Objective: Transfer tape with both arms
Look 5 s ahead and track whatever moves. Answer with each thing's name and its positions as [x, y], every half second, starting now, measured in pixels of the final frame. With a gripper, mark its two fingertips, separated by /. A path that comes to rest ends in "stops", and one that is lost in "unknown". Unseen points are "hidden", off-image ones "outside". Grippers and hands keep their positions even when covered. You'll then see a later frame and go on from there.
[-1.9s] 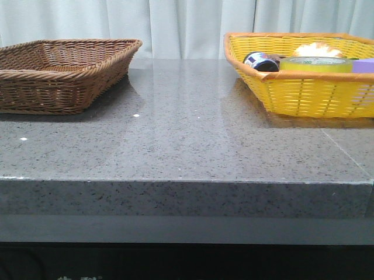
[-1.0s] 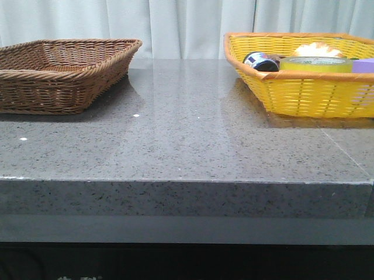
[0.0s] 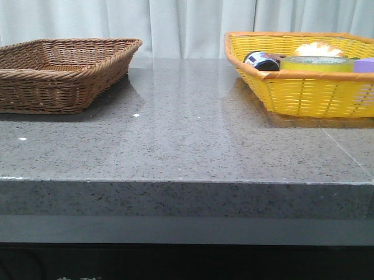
yellow tape roll: [316, 69] [316, 69] [316, 69] [316, 69] [316, 69] [316, 69] [314, 62] [305, 31] [294, 2] [186, 71] [166, 96]
robot's right gripper: outside outside outside outside outside [335, 71]/outside [347, 73]/[363, 73] [358, 39]/[373, 39] outside [196, 53]/[211, 52] [183, 99]/[198, 96]

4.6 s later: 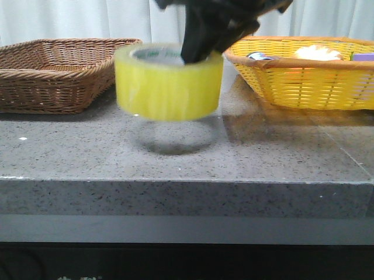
yellow tape roll: [168, 82] [165, 99] [162, 116] [161, 123] [161, 123] [161, 123] [161, 123] [161, 123] [161, 123] [161, 123] [165, 117]
robot's left gripper: outside outside outside outside outside outside outside [5, 42]/[55, 40] [103, 109]/[151, 105] [121, 131]/[161, 127] [136, 122]/[148, 121]
robot's right gripper: [189, 69]/[204, 68] [181, 98]/[198, 95] [186, 20]/[202, 21] outside outside outside outside stops

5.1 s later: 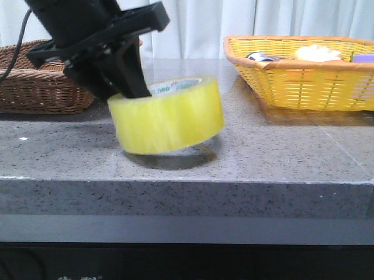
yellow tape roll: [167, 115] [104, 73] [41, 31] [32, 43] [37, 69] stops
robot's left gripper: [138, 115]/[149, 113] outside outside [11, 62]/[32, 62] outside outside outside outside outside outside outside

